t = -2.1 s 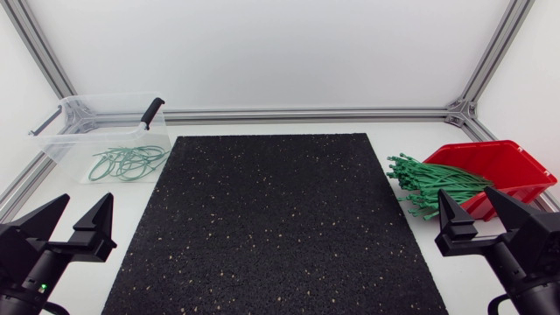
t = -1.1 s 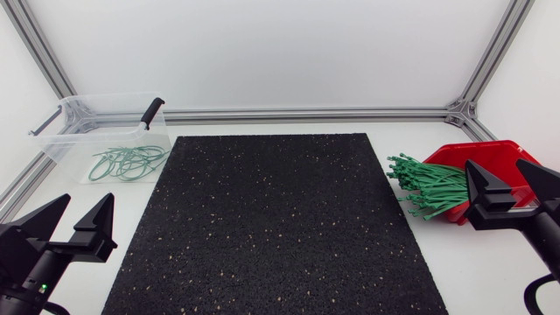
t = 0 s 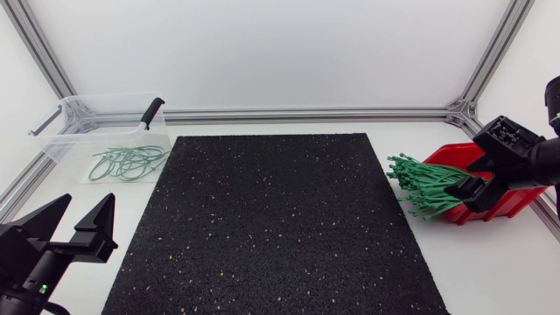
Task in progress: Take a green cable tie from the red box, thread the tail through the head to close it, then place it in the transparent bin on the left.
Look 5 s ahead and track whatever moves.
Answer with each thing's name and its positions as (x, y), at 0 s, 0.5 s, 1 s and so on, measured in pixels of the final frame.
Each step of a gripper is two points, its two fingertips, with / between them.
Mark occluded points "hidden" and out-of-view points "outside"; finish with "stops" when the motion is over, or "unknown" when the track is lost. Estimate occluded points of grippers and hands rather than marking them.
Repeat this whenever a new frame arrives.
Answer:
green cable tie: (458, 202) (458, 202) (458, 202) (458, 202) (463, 205) (475, 188) (487, 171) (470, 178) (445, 191) (417, 205) (370, 221)
robot's left gripper: (73, 196)/(119, 196) (74, 196)/(120, 196) (74, 196)/(120, 196) (74, 196)/(120, 196) (74, 196)/(120, 196) (74, 196)/(120, 196) (74, 196)/(120, 196) (74, 196)/(120, 196) (76, 196)/(121, 196) (77, 196)/(123, 197) (85, 195)/(130, 199)
robot's right gripper: (441, 193)/(465, 170) (451, 221)/(454, 194) (442, 228)/(441, 207) (437, 219)/(437, 202) (436, 225)/(435, 215) (441, 213)/(441, 212) (446, 172)/(446, 172) (469, 120)/(469, 120) (430, 127)/(430, 127) (374, 171)/(374, 171) (326, 189)/(326, 189)

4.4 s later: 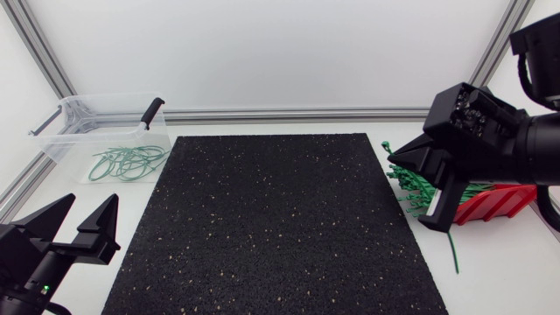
green cable tie: (426, 202) (379, 218) (333, 233) (302, 234) (292, 229) (288, 230) (284, 224) stops
robot's left gripper: (76, 196)/(122, 196) (83, 195)/(128, 198) (90, 194)/(135, 200) (110, 182)/(143, 187) (153, 168)/(167, 177) (232, 179)/(237, 203) (271, 182)/(281, 201) (277, 169)/(285, 180) (281, 166)/(283, 170) (283, 164)/(284, 164) (285, 165)/(285, 165)
robot's right gripper: (386, 161)/(386, 161) (334, 188)/(334, 188) (299, 188)/(299, 188) (270, 168)/(270, 168) (264, 147)/(264, 147) (262, 158)/(262, 158) (261, 146)/(261, 146) (262, 148)/(262, 148) (264, 147)/(264, 147) (265, 150)/(266, 150) (269, 144)/(272, 144)

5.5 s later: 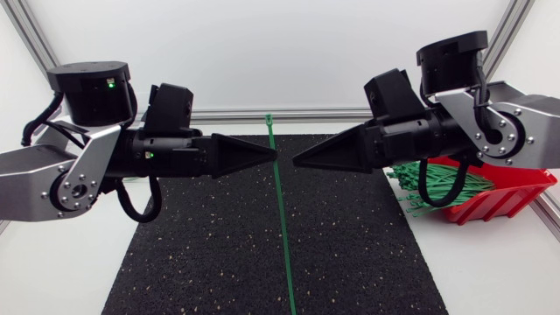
green cable tie: (283, 222) (288, 221) (289, 223) (291, 222) (292, 223) (292, 224) stops
robot's left gripper: (278, 158)/(278, 158) (283, 158)/(283, 158) (286, 163)/(286, 163) (287, 158)/(290, 160) (282, 143)/(291, 145) (281, 135)/(290, 136) (284, 132)/(287, 132) (289, 136)/(293, 137) stops
robot's right gripper: (290, 161)/(290, 159) (280, 187)/(280, 183) (277, 185)/(277, 184) (281, 185)/(281, 185) (282, 185)/(282, 185) (283, 186)/(283, 186) (283, 185)/(283, 185) (285, 183)/(285, 183) stops

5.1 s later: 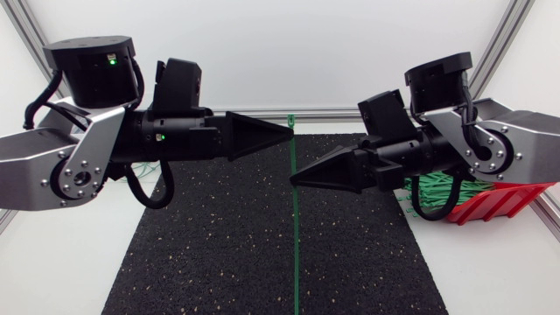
green cable tie: (296, 221) (296, 222) (295, 222) (279, 221) (259, 220) (247, 220) (247, 222) (247, 224) (248, 226) (247, 229) (242, 233)
robot's left gripper: (293, 136)/(295, 137) (295, 138)/(296, 139) (297, 140)/(297, 140) (270, 129)/(270, 129) (251, 135)/(251, 134) (249, 136)/(249, 136) (250, 139)/(250, 139) (250, 140)/(250, 139) (247, 145)/(247, 145) (243, 148)/(243, 148) (244, 160)/(244, 160)
robot's right gripper: (287, 181)/(287, 181) (287, 181)/(287, 181) (287, 182)/(287, 182) (291, 182)/(293, 174) (286, 215)/(294, 179) (290, 254)/(291, 204) (309, 276)/(298, 224) (287, 271)/(280, 220) (281, 281)/(260, 236) (264, 285)/(246, 254) (247, 287)/(239, 275)

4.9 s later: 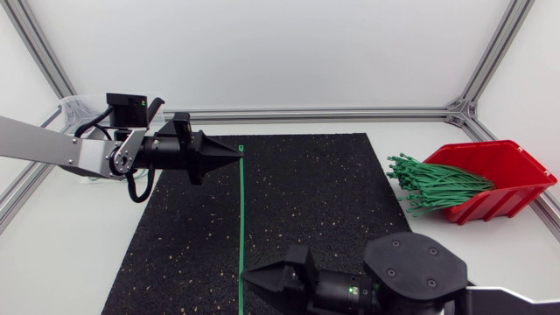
green cable tie: (242, 234) (242, 233) (242, 233) (243, 230) (248, 219) (248, 196) (257, 205) (266, 207) (266, 200) (260, 192) (270, 201)
robot's left gripper: (244, 157)/(244, 157) (243, 156)/(243, 156) (243, 156)/(243, 156) (244, 155)/(244, 155) (249, 154)/(249, 154) (254, 151)/(254, 151) (258, 144)/(258, 144) (270, 154)/(270, 154) (269, 155)/(269, 155) (266, 139)/(266, 139) (268, 155)/(268, 155)
robot's right gripper: (248, 286)/(240, 273) (239, 290)/(233, 282) (236, 286)/(234, 283) (238, 287)/(237, 285) (238, 251)/(238, 251) (231, 234)/(231, 234) (243, 243)/(243, 243) (251, 251)/(251, 251) (254, 203)/(254, 203) (234, 177)/(234, 177) (249, 166)/(249, 166)

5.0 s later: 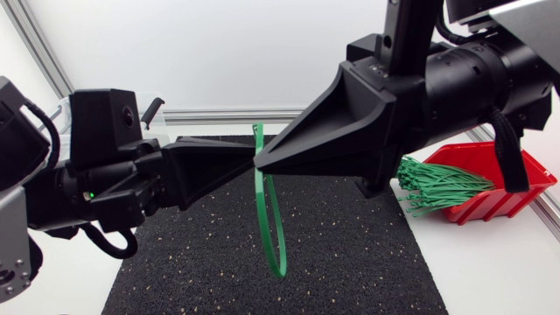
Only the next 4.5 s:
green cable tie: (270, 201) (275, 203) (277, 205) stops
robot's left gripper: (268, 155)/(268, 155) (272, 155)/(272, 155) (276, 157)/(276, 157) (277, 159)/(277, 159) (276, 158)/(276, 158) (278, 160)/(278, 160) stops
robot's right gripper: (249, 166)/(249, 166) (254, 169)/(254, 169) (255, 172)/(255, 172) (255, 175)/(255, 175) stops

